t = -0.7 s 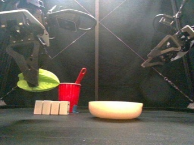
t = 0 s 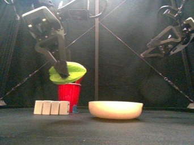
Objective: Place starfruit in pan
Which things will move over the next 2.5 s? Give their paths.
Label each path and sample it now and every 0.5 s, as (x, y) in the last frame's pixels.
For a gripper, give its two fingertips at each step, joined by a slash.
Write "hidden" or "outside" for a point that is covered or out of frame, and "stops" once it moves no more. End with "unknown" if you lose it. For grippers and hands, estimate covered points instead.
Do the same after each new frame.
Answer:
green starfruit: (67, 73) (87, 81) (104, 89) (108, 96) (109, 105) (109, 105)
left gripper: (66, 77)/(62, 76) (89, 84)/(83, 82) (107, 92)/(100, 90) (111, 94)/(103, 93) (113, 93)/(105, 94) (115, 91)/(107, 94)

